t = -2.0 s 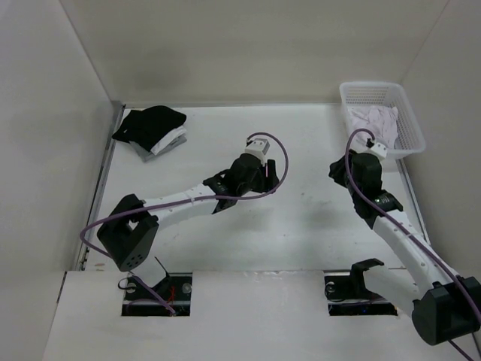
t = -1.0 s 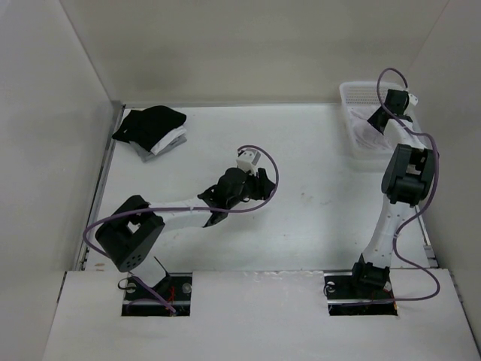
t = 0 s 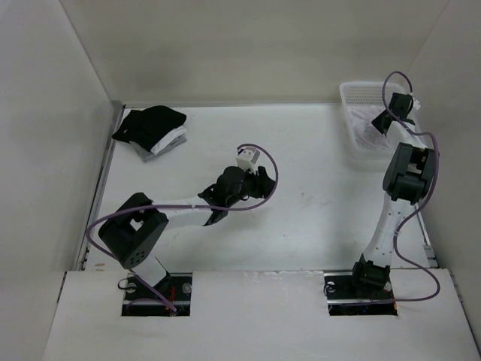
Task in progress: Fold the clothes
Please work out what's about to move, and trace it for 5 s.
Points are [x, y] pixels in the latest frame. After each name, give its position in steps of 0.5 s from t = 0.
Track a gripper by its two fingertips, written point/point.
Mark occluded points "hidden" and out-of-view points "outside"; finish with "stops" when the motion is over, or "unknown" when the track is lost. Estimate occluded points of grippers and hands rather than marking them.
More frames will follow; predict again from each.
white tank top: [374, 126] [368, 94] [285, 168] [262, 178] [274, 123] [275, 171] [275, 188] stops
robot's left gripper: [266, 180]/[276, 183] [260, 174]/[270, 176] [206, 149]/[216, 147] [215, 174]/[224, 172] [212, 156]/[221, 154] [215, 172]/[225, 169] [228, 180]/[239, 178] [223, 167]/[236, 163] [233, 156]/[236, 155] [235, 142]/[237, 141] [231, 151]/[233, 150]
robot's right gripper: [377, 125]/[377, 125] [376, 55]/[376, 55] [296, 104]/[296, 104] [268, 127]/[268, 127] [280, 107]/[280, 107] [288, 208]/[296, 209] [290, 185]/[299, 187] [289, 163]/[298, 166] [292, 162]/[292, 162] [297, 154]/[302, 156] [288, 158]/[288, 159]

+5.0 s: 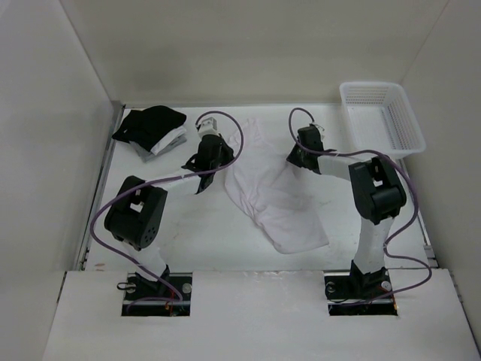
white tank top: [272, 187] [262, 173] [249, 172] [247, 157] [250, 159] [246, 182] [245, 175] stops
robot's left gripper: [231, 151]/[233, 150] [214, 128]/[216, 128] [201, 116]/[204, 115] [202, 100]/[204, 100] [190, 90]/[193, 90] [200, 95]/[203, 94] [200, 112]/[210, 110] [190, 208]/[196, 205] [186, 220]/[193, 216] [190, 220]/[193, 218] [190, 206]/[192, 205]
robot's right gripper: [288, 158]/[288, 159] [294, 139]/[294, 139] [303, 127]/[303, 127] [294, 108]/[294, 108] [307, 115]/[307, 115] [296, 114]/[296, 114] [296, 112]/[300, 114] [279, 173]/[279, 173] [280, 192]/[280, 192] [279, 191]/[283, 191] [293, 206]/[299, 208]

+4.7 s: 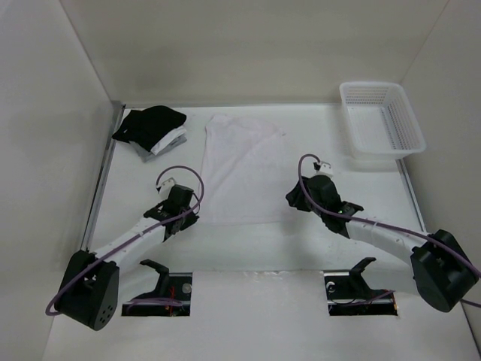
white tank top: [245, 171] [245, 171] [245, 171] [249, 165] [254, 164] [250, 161] [247, 148] [250, 134] [243, 188] [241, 174] [242, 163]
robot's left gripper: [191, 219]/[193, 218] [191, 203]/[193, 202] [193, 204]/[194, 203] [192, 187]/[194, 186] [148, 111]/[149, 110] [173, 79]/[175, 77] [165, 51]/[166, 50] [183, 119]/[185, 118] [179, 201]/[180, 200] [195, 163]/[197, 161] [197, 118]/[203, 113]
robot's right gripper: [286, 196]/[293, 197] [292, 214]/[298, 216] [289, 214]/[291, 215] [293, 199]/[293, 199] [364, 117]/[364, 117] [318, 79]/[318, 79] [322, 31]/[322, 31] [309, 133]/[309, 133] [292, 246]/[292, 246] [290, 175]/[290, 175] [290, 126]/[295, 128]

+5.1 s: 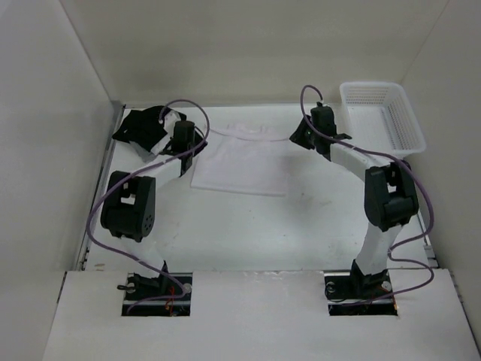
white tank top: [242, 161] [242, 161] [242, 161] [242, 161] [239, 169] [239, 188] [243, 192] [248, 178] [249, 188] [253, 194] [261, 193]
robot's left gripper: [197, 144]/[203, 139] [188, 192]/[195, 186] [190, 186]/[193, 182] [191, 185]/[193, 184] [190, 179]/[191, 178] [156, 144]/[157, 143] [187, 155]/[188, 153] [193, 146]/[194, 145] [189, 184]/[191, 182] [184, 200]/[188, 196] [195, 190]/[200, 187]
robot's right gripper: [291, 138]/[294, 140] [287, 187]/[290, 187] [285, 192]/[291, 195] [283, 191]/[286, 193] [286, 188]/[286, 188] [315, 170]/[315, 170] [301, 157]/[301, 157] [302, 149]/[302, 149] [297, 194]/[297, 194] [295, 208]/[304, 212] [291, 199]/[291, 199]

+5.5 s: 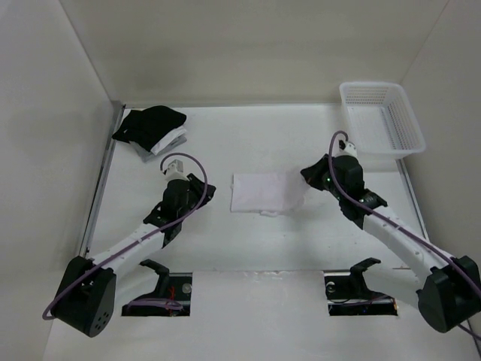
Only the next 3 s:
white tank top: [268, 192] [258, 194] stops
robot's left gripper: [209, 189]/[213, 187] [202, 180]/[206, 177] [219, 185]/[224, 182] [236, 198]/[239, 196] [237, 201]/[240, 199] [231, 195]/[235, 193] [203, 184]/[214, 178]
robot's right gripper: [301, 171]/[301, 171] [239, 182]/[242, 181] [246, 173]/[246, 173] [240, 182]/[241, 182] [242, 172]/[242, 172] [242, 159]/[244, 160] [281, 162]/[290, 165]

